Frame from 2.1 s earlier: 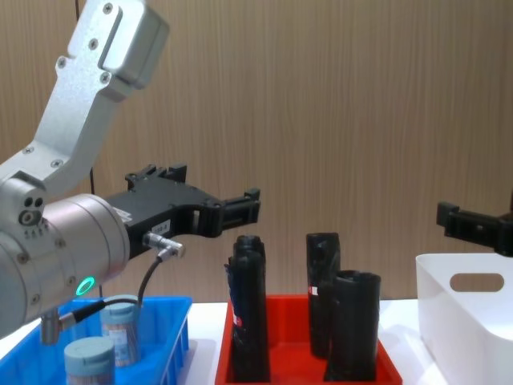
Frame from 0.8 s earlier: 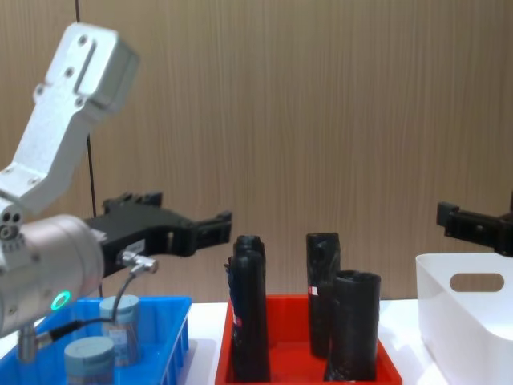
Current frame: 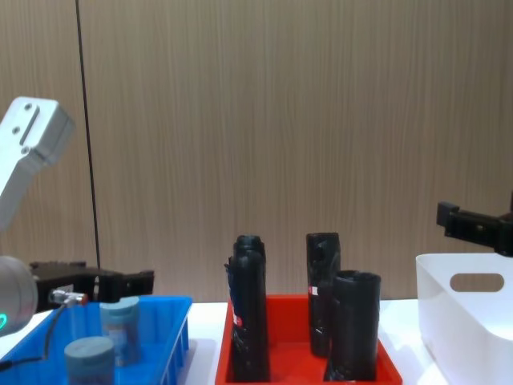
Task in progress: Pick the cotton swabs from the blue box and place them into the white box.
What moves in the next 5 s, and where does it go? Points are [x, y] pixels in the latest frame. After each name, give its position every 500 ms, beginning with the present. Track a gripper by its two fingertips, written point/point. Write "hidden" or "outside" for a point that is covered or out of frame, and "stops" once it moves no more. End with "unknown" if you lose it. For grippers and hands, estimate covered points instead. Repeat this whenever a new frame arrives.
cotton swab jar with blue lid: [90, 367] [90, 367] [90, 367] [90, 367] [90, 367] [92, 366] [95, 366] [95, 338] [109, 289] [137, 247] [173, 233]
left gripper: [82, 269]/[150, 282] [68, 299]/[130, 307] [68, 316]/[124, 326] [78, 327]/[131, 339] [88, 338]/[137, 352] [95, 349]/[131, 359] [101, 359]/[126, 366] [102, 323]/[127, 330] [115, 272]/[141, 279] [142, 230]/[167, 238] [174, 214]/[199, 223]

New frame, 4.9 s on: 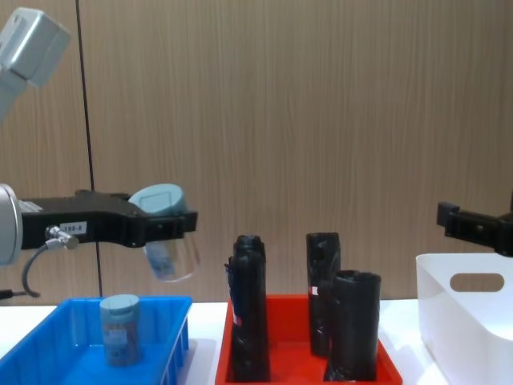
cotton swab jar with blue lid: [165, 232] [203, 237] [236, 253] stops
left gripper: [166, 214]/[192, 222] [204, 216]/[226, 227] [239, 225]/[256, 237] stops
right gripper: [442, 214]/[511, 201] [442, 214]/[511, 201] [442, 214]/[511, 201] [442, 214]/[511, 201] [429, 214]/[499, 201] [392, 233]/[454, 209] [338, 252]/[394, 217] [301, 276]/[351, 233] [279, 289]/[324, 243] [255, 297]/[303, 247] [232, 298]/[281, 249]

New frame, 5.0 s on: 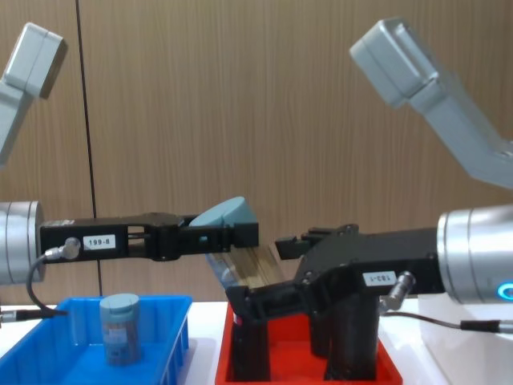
cotton swab jar with blue lid: [238, 253] [238, 253] [238, 253] [237, 253] [230, 253] [244, 244] [309, 219] [398, 179] [467, 181] hidden hidden
right gripper: [232, 298]/[281, 249] [218, 298]/[272, 248] [216, 301]/[273, 249] [220, 296]/[255, 258] [216, 297]/[244, 261] [230, 286]/[258, 252] [297, 256]/[325, 230] [383, 213]/[410, 194] [450, 212]/[478, 195] [464, 237]/[491, 222] [478, 262]/[505, 249]

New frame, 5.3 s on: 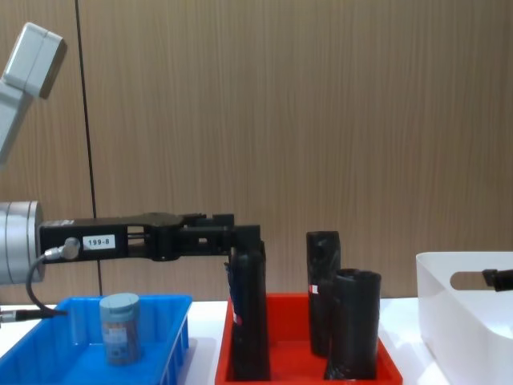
left gripper: [230, 223]/[256, 237] [232, 230]/[266, 247] [232, 232]/[276, 253] [227, 228]/[279, 251] [217, 217]/[276, 242] [203, 199]/[269, 225] [187, 180]/[259, 206] [183, 176]/[256, 201] stops
right gripper: [487, 278]/[511, 265] [472, 273]/[511, 257] [455, 261]/[510, 239] [444, 242]/[509, 222] [442, 220]/[511, 205] [442, 214]/[511, 201] [442, 213]/[511, 201] [437, 218]/[508, 205] [432, 223]/[503, 211] [408, 238]/[474, 223] [373, 266]/[433, 248]

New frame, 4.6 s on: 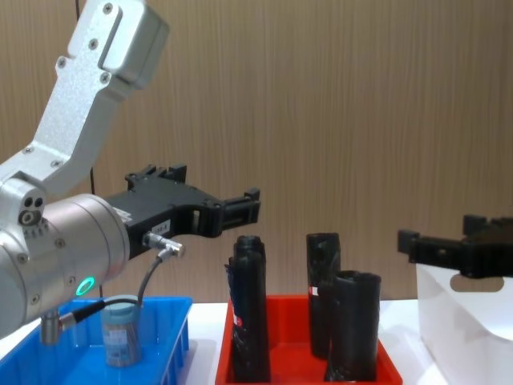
black garbage bag roll: [354, 327] [354, 327] [354, 327] [354, 327] [354, 326] [352, 310] [362, 251] [401, 175] [456, 164] [483, 175] [489, 180]
right gripper: [402, 241]/[467, 225] [366, 273]/[425, 254] [344, 296]/[400, 277] [335, 301]/[378, 282] [330, 297]/[361, 281] [332, 261]/[356, 253] [345, 188]/[371, 183] [388, 111]/[413, 109] [441, 104]/[466, 101] [467, 118]/[493, 115] [473, 123]/[499, 119]

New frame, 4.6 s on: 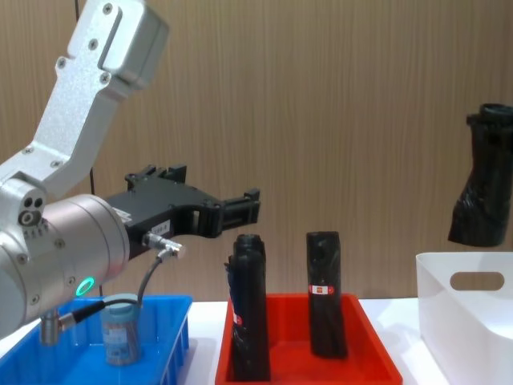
black garbage bag roll: [487, 178] [490, 180] [492, 182] [495, 184] [495, 184] [495, 184] [488, 189] [483, 196] [479, 199] stops
right gripper: [471, 121]/[497, 118] [474, 123]/[499, 120] [476, 125]/[502, 122] [479, 127]/[504, 124] [479, 127]/[504, 124] [479, 127]/[504, 124] [472, 133]/[498, 129] [465, 140]/[491, 137] stops

